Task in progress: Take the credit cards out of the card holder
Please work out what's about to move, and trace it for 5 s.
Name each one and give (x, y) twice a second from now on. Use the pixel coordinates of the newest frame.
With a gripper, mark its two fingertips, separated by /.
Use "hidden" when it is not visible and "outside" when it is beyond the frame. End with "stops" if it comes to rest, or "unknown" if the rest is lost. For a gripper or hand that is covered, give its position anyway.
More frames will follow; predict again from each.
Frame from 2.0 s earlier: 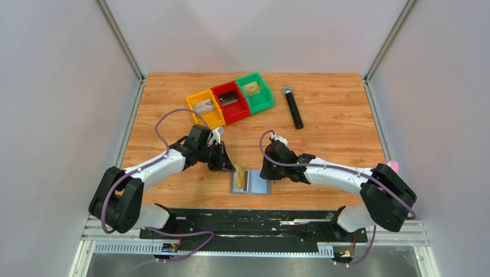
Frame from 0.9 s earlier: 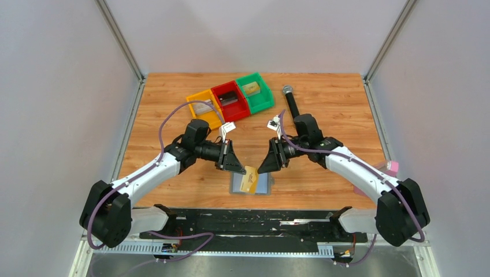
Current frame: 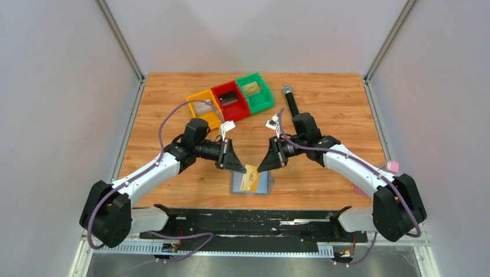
gold credit card: (250, 178) (254, 160) (261, 103) (257, 90) (252, 87) (249, 85) (249, 85) (249, 84) (251, 87) stops
robot's left gripper: (246, 171)/(246, 171) (232, 158)/(245, 160) (204, 145)/(223, 149) (199, 148)/(219, 153) (200, 148)/(220, 153) (200, 148)/(220, 153) (200, 148)/(220, 153) (200, 148)/(220, 153) (200, 149)/(220, 154) (202, 153)/(222, 156) (212, 163)/(226, 163)
robot's right gripper: (257, 170)/(258, 170) (261, 157)/(261, 157) (270, 97)/(270, 97) (268, 83)/(269, 83) (259, 83)/(259, 83) (256, 83)/(256, 83) (256, 83)/(256, 84) (256, 81)/(258, 81) (257, 78)/(261, 79) (264, 93)/(270, 95) (257, 146)/(262, 148)

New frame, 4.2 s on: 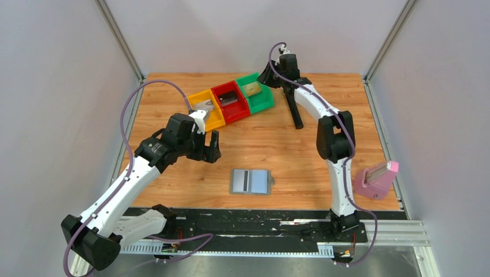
robot's left gripper: (200, 150)/(220, 155) (205, 155)/(224, 157) (222, 170)/(226, 170) (232, 175)/(232, 175) (234, 179)/(234, 179) stops
robot's right gripper: (259, 79)/(264, 81) (262, 117)/(268, 118) (256, 166)/(261, 168) (248, 173)/(253, 174) (247, 178)/(251, 179) (247, 179)/(251, 180) (246, 178)/(249, 178) (246, 177)/(249, 178) (246, 178)/(248, 179) (248, 178)/(248, 178) (252, 176)/(252, 176)

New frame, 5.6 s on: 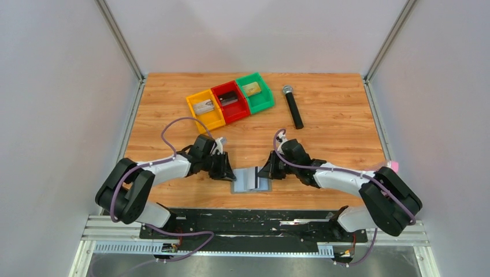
silver credit card with black stripe: (253, 178) (257, 161) (251, 158) (247, 162) (247, 162) (248, 160) (248, 162) (249, 167) (250, 172) (250, 168) (251, 148)
robot's left gripper: (232, 179)/(235, 178) (231, 156)/(242, 155) (229, 156)/(239, 148) (236, 158)/(241, 152) (240, 159)/(241, 159) (240, 159)/(240, 159) (241, 160)/(241, 160) (242, 167)/(242, 167) (242, 170)/(242, 170) (236, 162)/(241, 161) (239, 153)/(243, 151)
robot's right gripper: (258, 174)/(259, 174) (260, 161)/(260, 161) (256, 160)/(257, 159) (249, 165)/(249, 164) (247, 167)/(248, 166) (256, 161)/(264, 154) (260, 157)/(268, 152) (251, 158)/(255, 150) (245, 166)/(246, 163) (246, 158)/(247, 157) (254, 137)/(254, 137)

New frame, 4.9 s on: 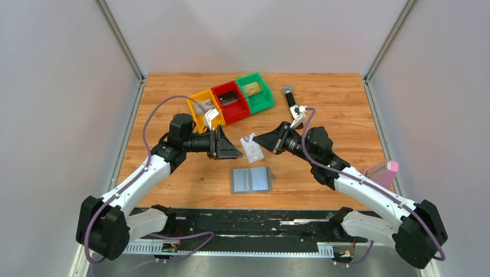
silver credit card with black stripe: (252, 148) (249, 148) (249, 152) (249, 161) (254, 172) (252, 170) (248, 153) (250, 133) (251, 130) (252, 130) (243, 123)
robot's left gripper: (237, 156)/(242, 154) (243, 147)/(245, 144) (245, 148)/(245, 148) (245, 157)/(245, 157) (251, 167)/(251, 167) (251, 168)/(251, 168) (231, 147)/(234, 145) (233, 142)/(235, 139) (238, 136)/(239, 133) (241, 132)/(241, 132) (239, 126)/(239, 126)
robot's right gripper: (253, 138)/(254, 138) (252, 136)/(253, 136) (250, 145)/(252, 145) (256, 145)/(260, 141) (253, 158)/(255, 154) (252, 161)/(252, 161) (251, 140)/(251, 140) (259, 124)/(259, 124) (261, 121)/(261, 122) (261, 122)/(262, 122) (261, 123)/(265, 129)

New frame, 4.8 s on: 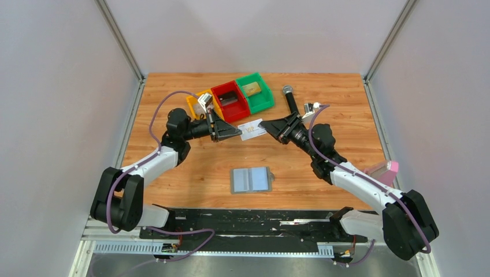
silver credit card with black stripe: (252, 129) (230, 113) (208, 102) (203, 107) stops
robot's left gripper: (241, 131)/(241, 131) (227, 113)/(227, 113) (201, 101)/(201, 101) (198, 108)/(198, 108) (197, 104)/(197, 104) (198, 104)/(198, 104) (196, 101)/(198, 99) (194, 100)/(198, 96) (197, 123)/(203, 119) (195, 138)/(202, 135) (194, 144)/(202, 141)
robot's right gripper: (261, 122)/(262, 124) (265, 126)/(274, 130) (270, 130)/(282, 130) (269, 130)/(283, 132) (268, 130)/(282, 132) (268, 129)/(282, 132) (268, 129)/(283, 134) (267, 135)/(282, 140) (253, 160)/(268, 162) (234, 170)/(253, 169) (233, 180)/(252, 177)

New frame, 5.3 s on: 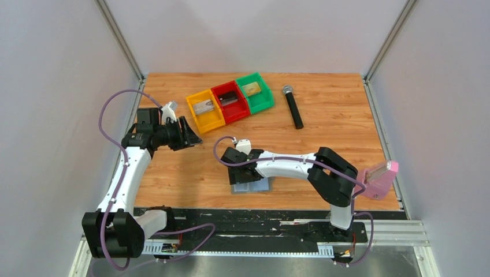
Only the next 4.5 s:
grey-blue card holder: (251, 180) (250, 180) (253, 182) (260, 182) (266, 181) (269, 180) (269, 180) (269, 180) (269, 180) (265, 180)
robot's left gripper: (194, 144)/(202, 141) (195, 144)/(202, 141) (204, 150)/(210, 148) (217, 157)/(222, 155) (242, 167)/(245, 166) (252, 168)/(253, 167) (250, 170)/(251, 169) (235, 161)/(237, 160) (229, 162)/(232, 162) (229, 164)/(232, 164)
robot's right gripper: (236, 180)/(251, 177) (238, 178)/(249, 177) (247, 179)/(253, 178) (256, 177)/(261, 178) (263, 176)/(266, 176) (266, 173)/(272, 175) (275, 160)/(285, 163) (254, 174)/(271, 175) (253, 179)/(271, 179) (254, 178)/(266, 178)

